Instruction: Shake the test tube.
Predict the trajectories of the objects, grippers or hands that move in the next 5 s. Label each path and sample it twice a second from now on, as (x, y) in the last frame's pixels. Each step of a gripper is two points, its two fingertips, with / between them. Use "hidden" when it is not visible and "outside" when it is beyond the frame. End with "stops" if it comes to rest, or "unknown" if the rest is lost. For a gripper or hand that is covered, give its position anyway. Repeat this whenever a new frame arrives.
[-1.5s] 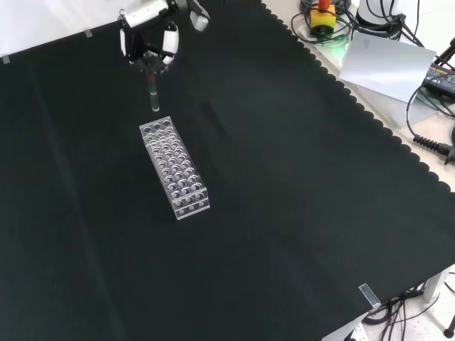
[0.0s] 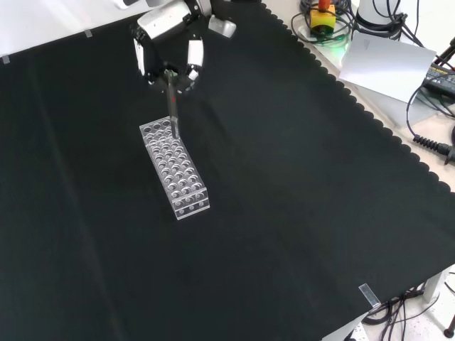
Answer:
clear test tube with red mark: (173, 104) (156, 63) (149, 49) (158, 76) (166, 104) (161, 84) (155, 65) (150, 45) (163, 86) (180, 115) (176, 101)
robot gripper: (165, 90)/(178, 93) (148, 51)/(161, 54) (142, 38)/(154, 41) (150, 65)/(163, 68) (159, 91)/(171, 94) (153, 72)/(166, 76) (148, 53)/(160, 57) (143, 34)/(155, 38) (155, 73)/(168, 77) (172, 101)/(185, 105) (168, 89)/(181, 92)

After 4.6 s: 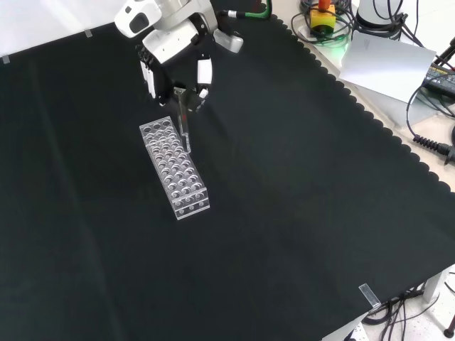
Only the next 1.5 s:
clear test tube with red mark: (183, 120) (171, 92) (156, 61) (159, 70)
robot gripper: (176, 106)/(188, 110) (164, 80)/(177, 84) (149, 49)/(161, 53) (152, 59)/(164, 63)

